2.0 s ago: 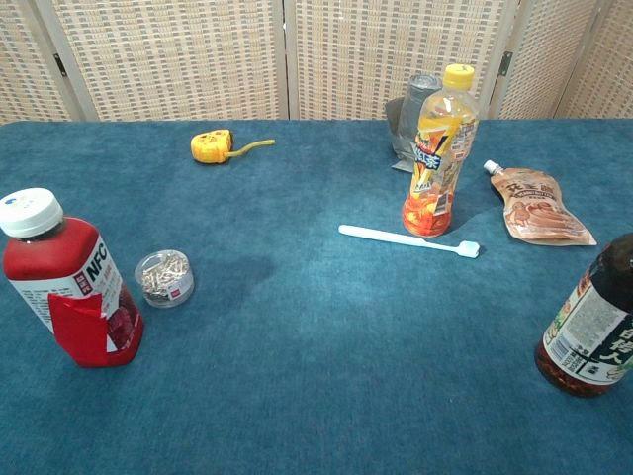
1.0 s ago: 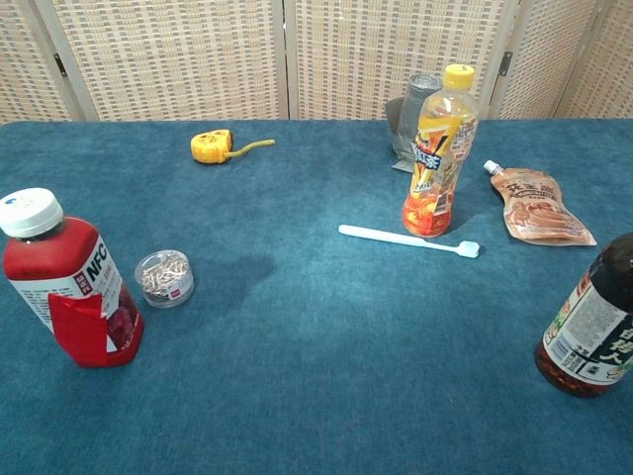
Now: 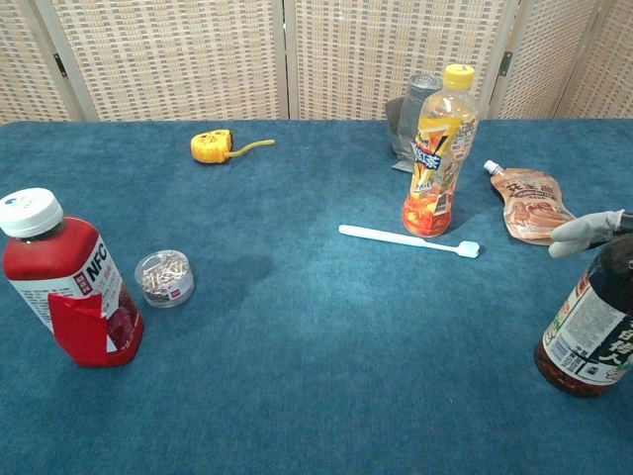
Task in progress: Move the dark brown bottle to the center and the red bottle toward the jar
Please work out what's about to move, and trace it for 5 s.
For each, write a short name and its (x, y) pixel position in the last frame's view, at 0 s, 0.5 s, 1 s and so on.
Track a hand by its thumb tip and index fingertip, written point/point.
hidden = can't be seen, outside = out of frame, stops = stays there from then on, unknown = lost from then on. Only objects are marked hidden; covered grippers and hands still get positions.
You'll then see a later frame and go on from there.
dark brown tea bottle: (603, 308) (589, 292) (512, 246) (426, 218) (371, 200) (339, 194) (317, 194) (314, 198) stops
right robot hand: (631, 335)/(552, 236) (597, 335)/(556, 263) (509, 289)/(474, 222) (422, 257)/(404, 193) (366, 235)/(355, 176) (333, 228)/(323, 169) (315, 226)/(298, 157) (317, 226)/(285, 134) (344, 221)/(295, 121) (443, 216)/(392, 121) (600, 265)/(569, 172)

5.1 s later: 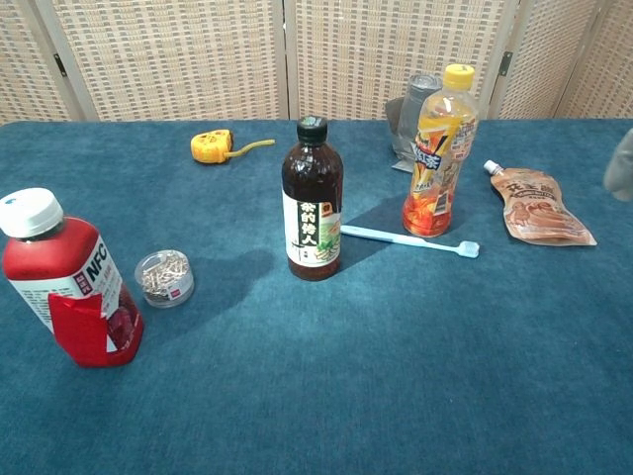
red juice bottle with white cap: (72, 281) (72, 281) (72, 281) (72, 281) (72, 281) (72, 280) (79, 273) (106, 271) (127, 270) (135, 259) (136, 250)
left robot hand: outside outside outside outside (14, 312)/(65, 209) (45, 313)/(76, 238) (68, 296)/(87, 243) (95, 295)/(114, 240) (118, 292)/(136, 237) (129, 279)/(146, 225) (131, 270)/(147, 217)

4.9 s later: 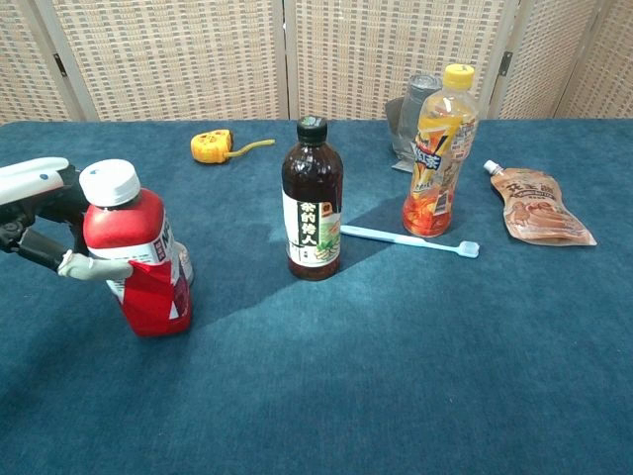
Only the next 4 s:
left robot hand: (132, 269)/(147, 216) (130, 274)/(145, 221) (129, 270)/(144, 218) (126, 270)/(145, 208) (119, 270)/(145, 190) (61, 273)/(97, 170) outside outside outside

